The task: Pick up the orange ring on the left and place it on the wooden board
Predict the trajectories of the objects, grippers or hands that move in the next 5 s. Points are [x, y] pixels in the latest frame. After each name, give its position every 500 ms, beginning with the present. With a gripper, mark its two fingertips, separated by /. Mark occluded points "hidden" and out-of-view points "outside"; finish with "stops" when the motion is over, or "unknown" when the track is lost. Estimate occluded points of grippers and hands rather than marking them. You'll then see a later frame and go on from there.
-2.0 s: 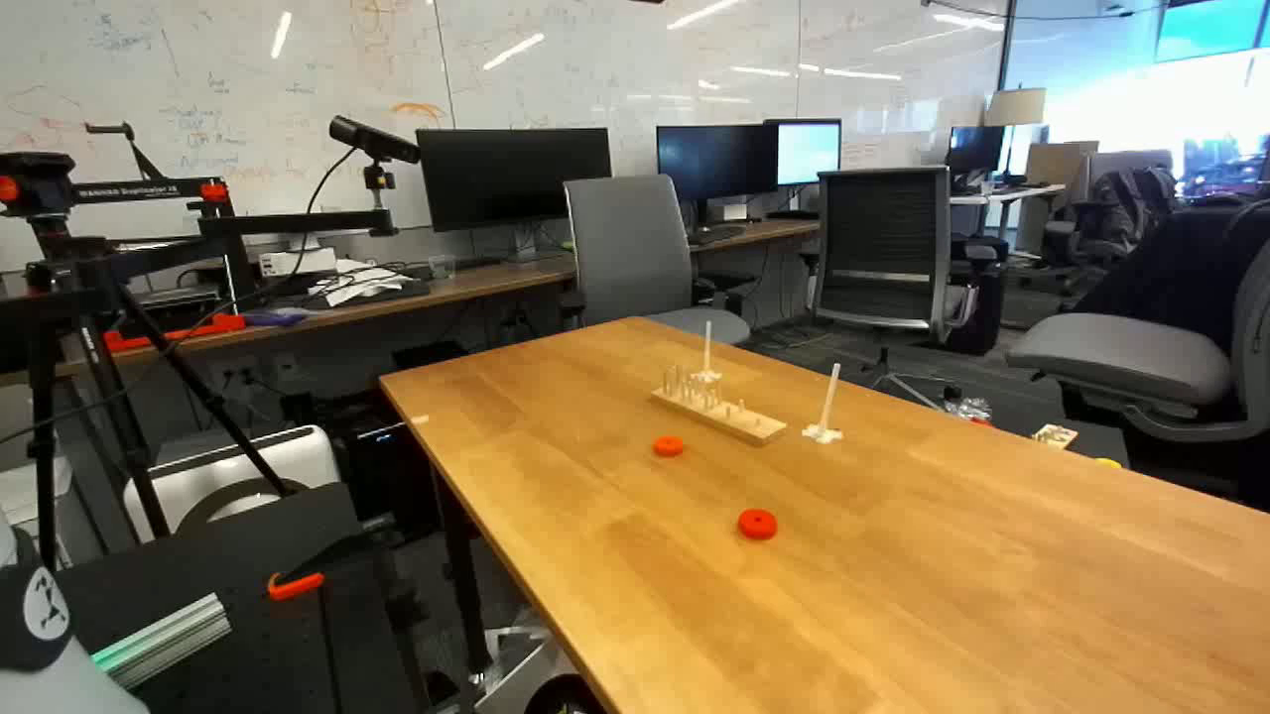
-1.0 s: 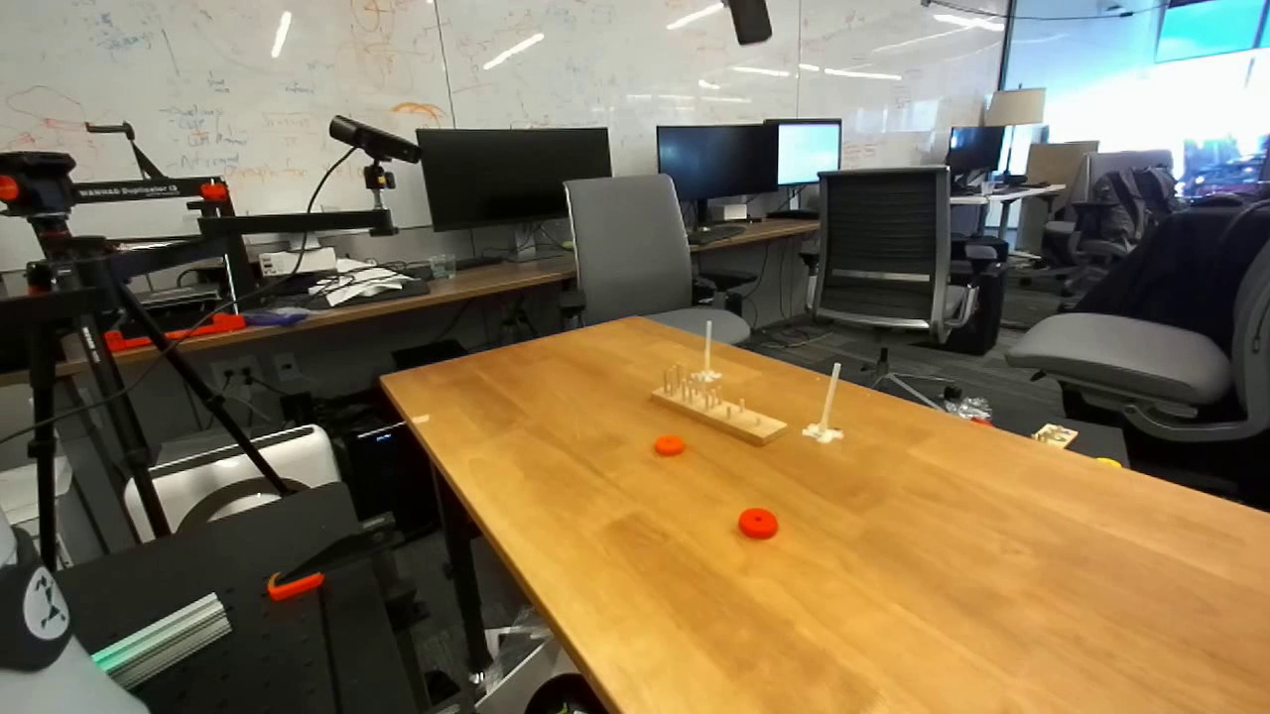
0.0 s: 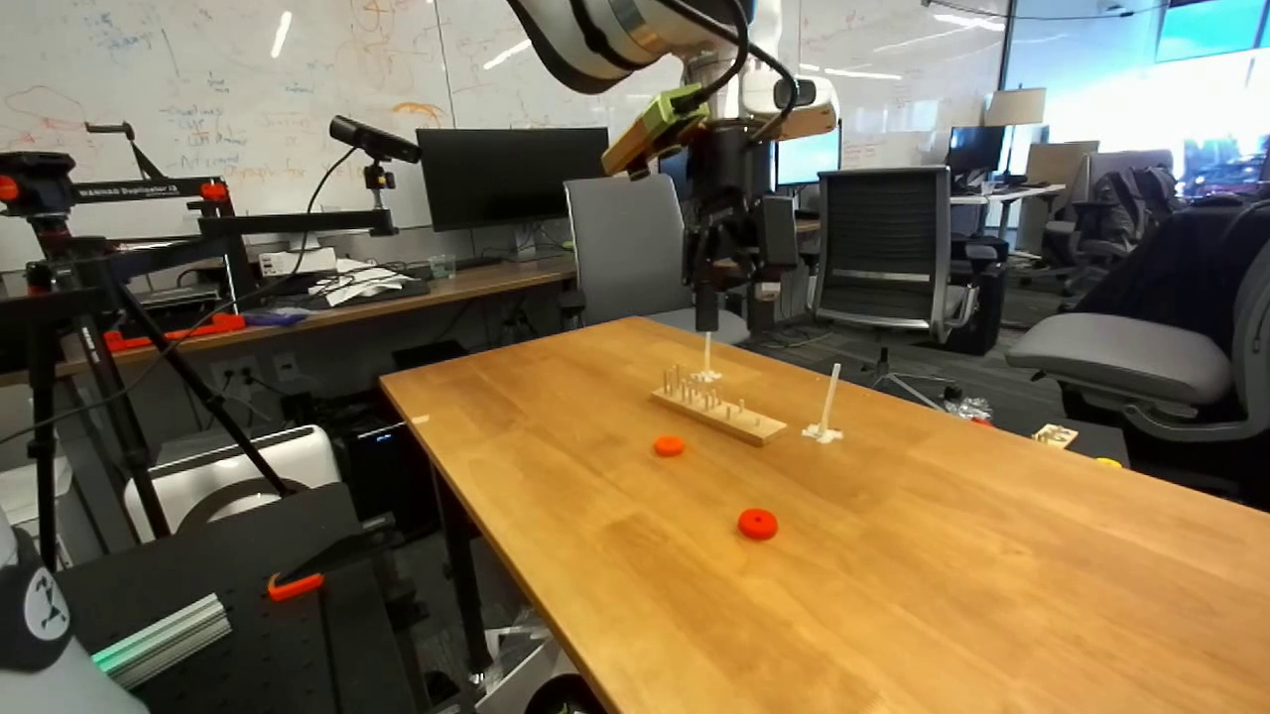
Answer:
gripper: [762, 334]/[711, 335] [711, 404]/[676, 393] [664, 458]/[638, 443] [680, 450]/[654, 436] [677, 451]/[653, 437] [682, 456]/[661, 439] [683, 467]/[669, 445] [684, 469]/[679, 458] [680, 470]/[673, 452] [670, 463]/[657, 436] [650, 460]/[638, 434]

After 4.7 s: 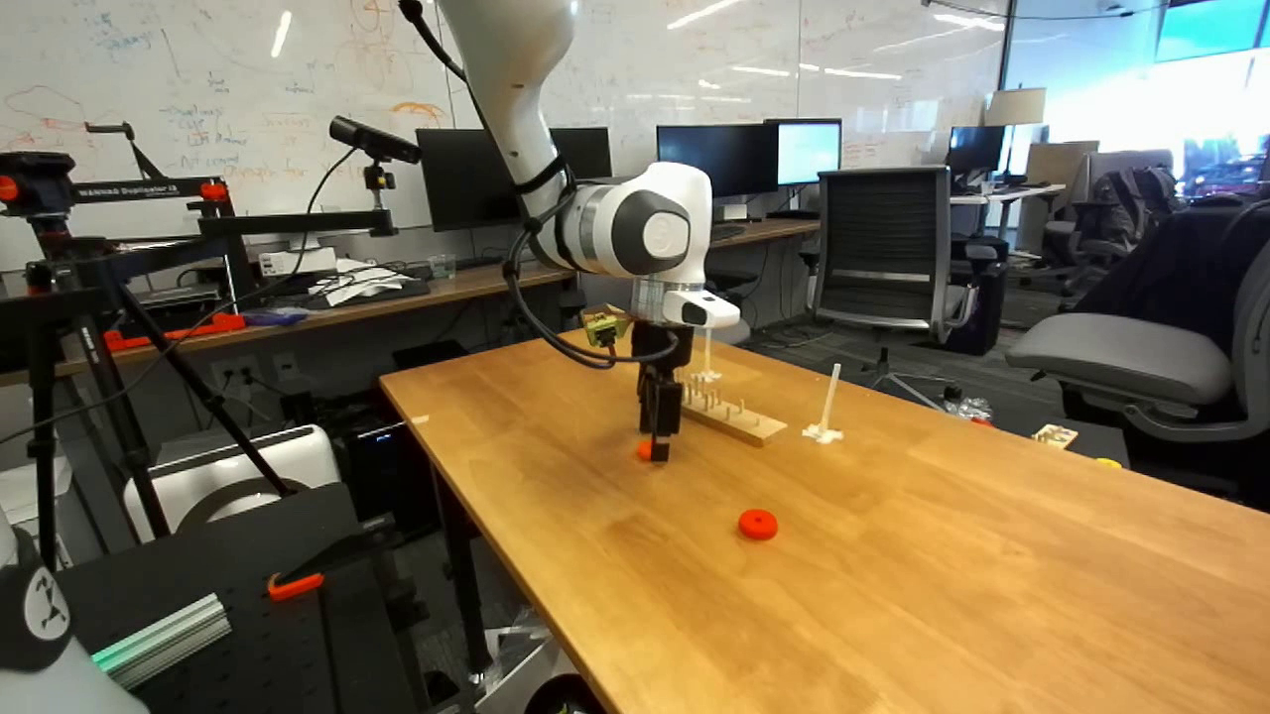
orange ring: [651, 450] [651, 450] [651, 450] [651, 450] [652, 450] [653, 450] [654, 452] [656, 455] [664, 454] [687, 439] [715, 417]
gripper: [659, 460]/[646, 434] [649, 461]/[637, 435] [653, 462]/[640, 436] [656, 462]/[642, 437] [662, 465]/[648, 439] [663, 465]/[650, 440] [665, 469]/[660, 455] [668, 468]/[663, 454] [672, 468]/[666, 454] [698, 451]/[689, 439] [729, 425]/[718, 414]

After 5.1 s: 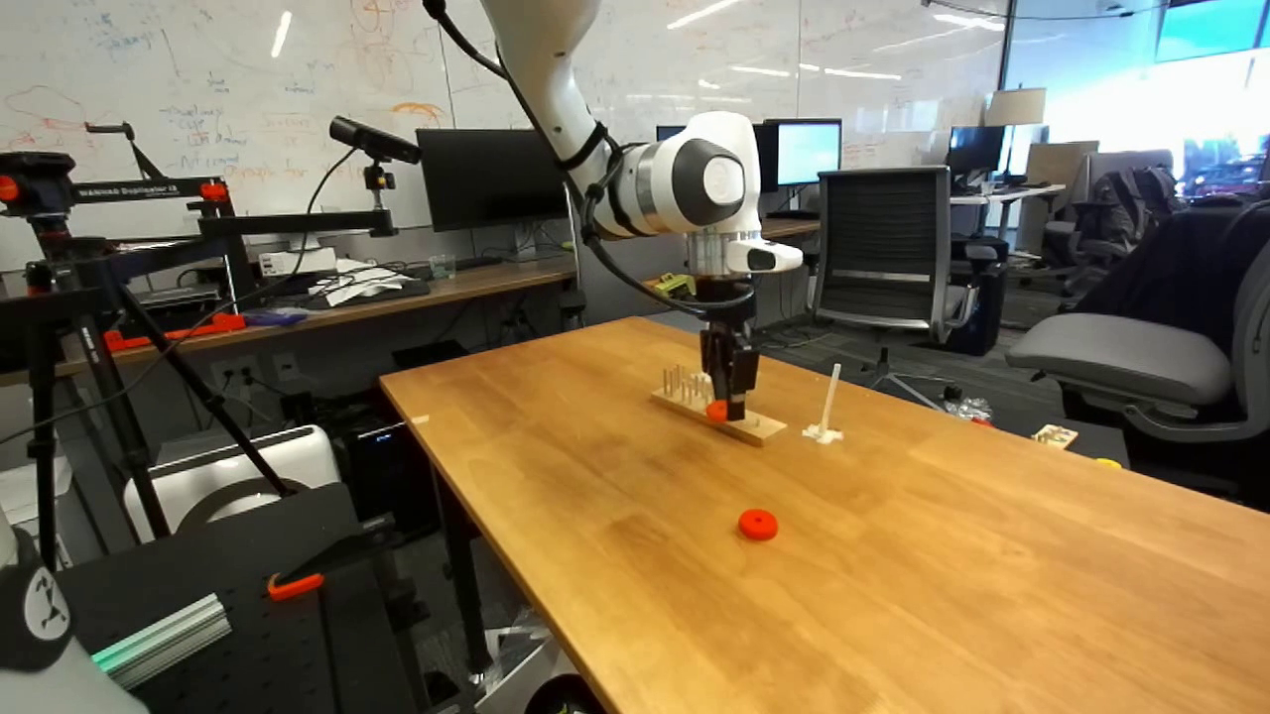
orange ring: [722, 411] [727, 405] [732, 399] [730, 399] [728, 399] [722, 398] [716, 397] [710, 397] [707, 395] stops
wooden peg board: [716, 411] [716, 410] [716, 409] [714, 409] [712, 409] [706, 407] [700, 406] [696, 405] stops

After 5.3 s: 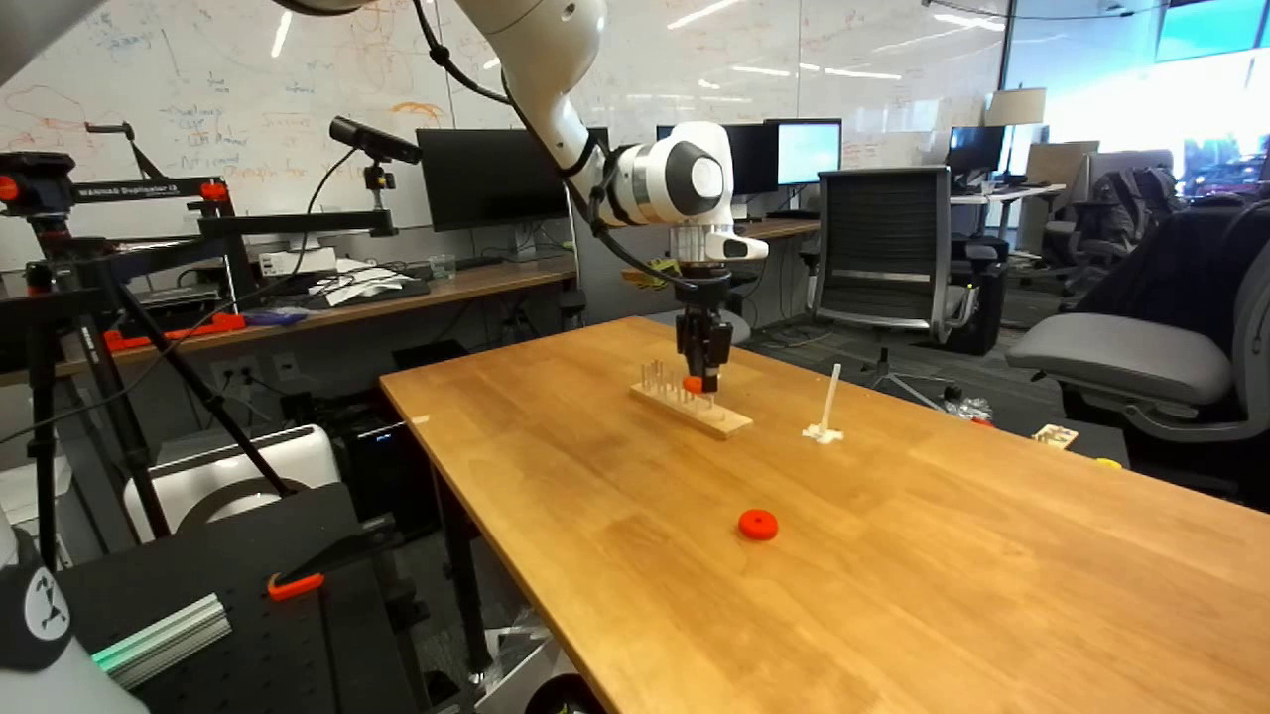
orange ring: [696, 385] [690, 322] [686, 327] [678, 341] [675, 342] [688, 357] [736, 402] [731, 397] stops
gripper: [711, 392]/[699, 386] [705, 325]/[693, 321] [701, 334]/[689, 331] [695, 349]/[683, 346] [690, 349]/[679, 346] [699, 360]/[688, 357] [754, 417]/[742, 412] [744, 409]/[732, 405] [740, 395]/[727, 392] stops

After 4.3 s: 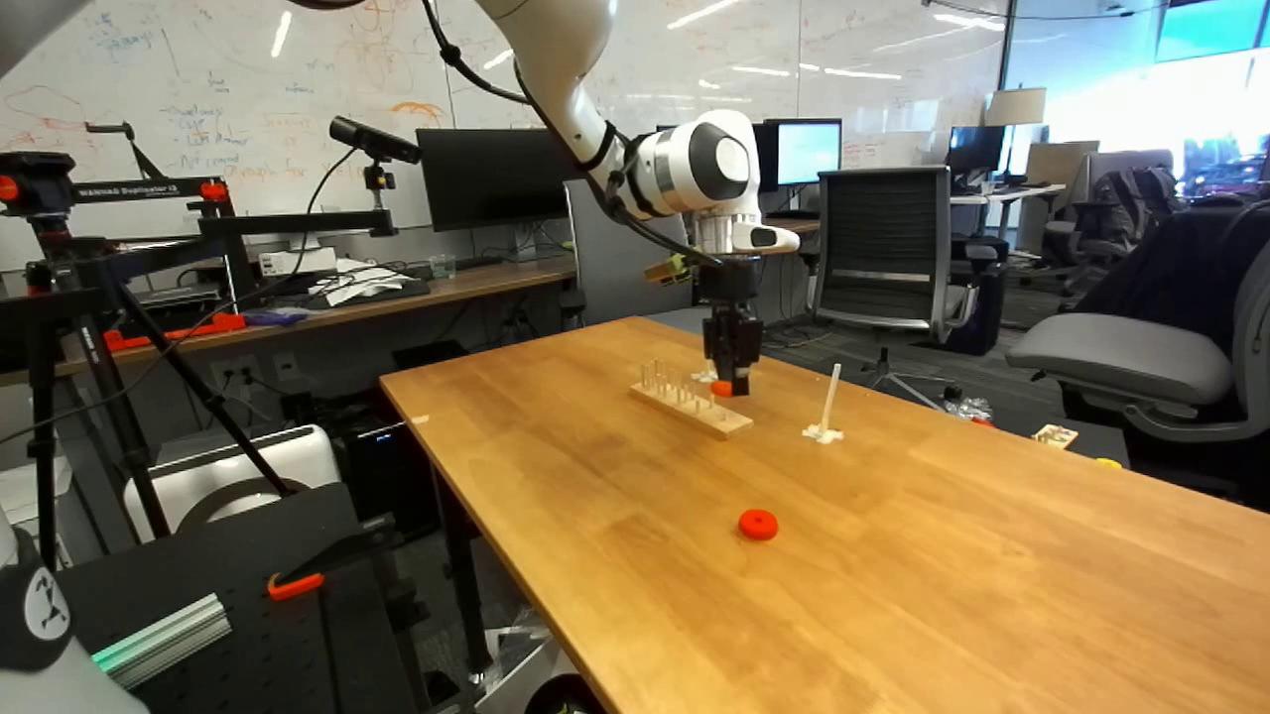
orange ring: [724, 389] [727, 390] [729, 390] [726, 392] [719, 388] [712, 376] [676, 346] [639, 332] [647, 363] [669, 378] [687, 384]
gripper: [742, 395]/[729, 392] [746, 398]/[732, 395] [748, 399]/[733, 395] [745, 398]/[728, 395] [741, 401]/[723, 398] [741, 396]/[723, 393] [693, 340]/[676, 340] [655, 329]/[638, 330] [665, 369]/[648, 371] [682, 388]/[666, 388] [718, 379]/[702, 378]

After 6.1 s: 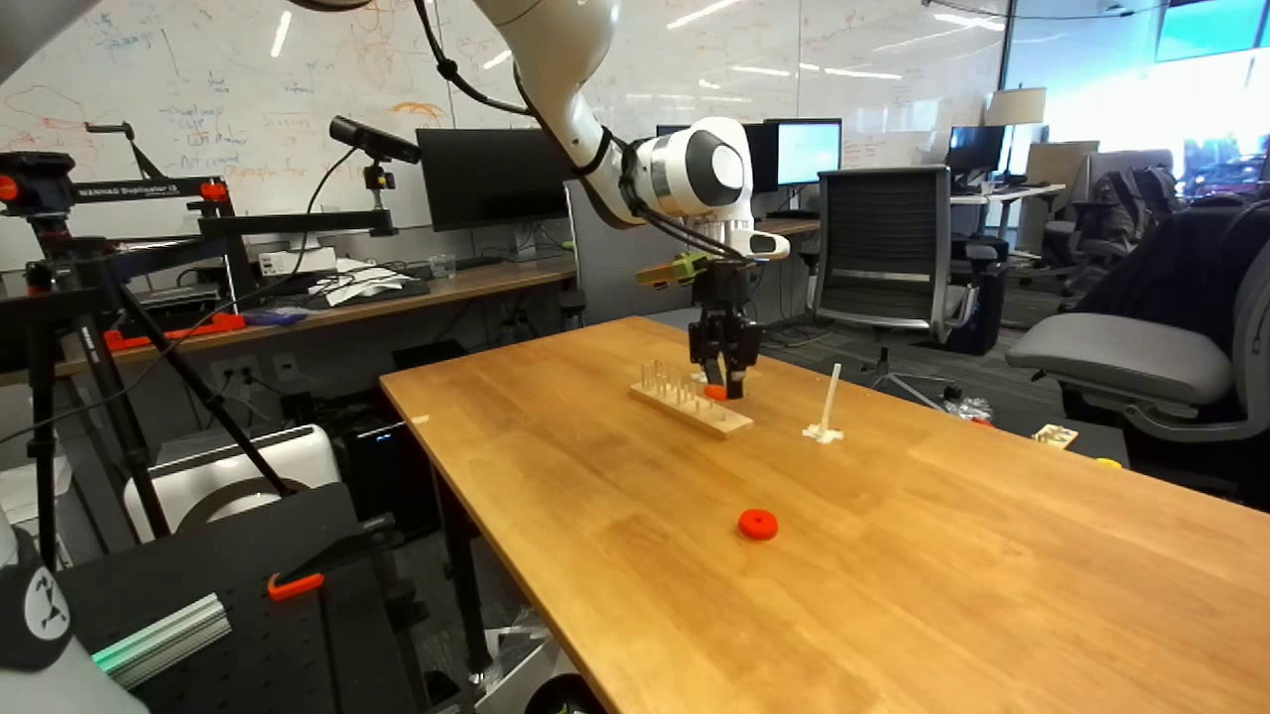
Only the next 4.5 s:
orange ring: [718, 393] [685, 390] [651, 388] [648, 378] [660, 375] [665, 376] [671, 379] [675, 382] [673, 392] [670, 414]
gripper: [735, 399]/[718, 395] [679, 402]/[664, 398] [641, 399]/[627, 395] [664, 383]/[650, 381] [676, 379]/[663, 377] [680, 381]/[668, 378] stops

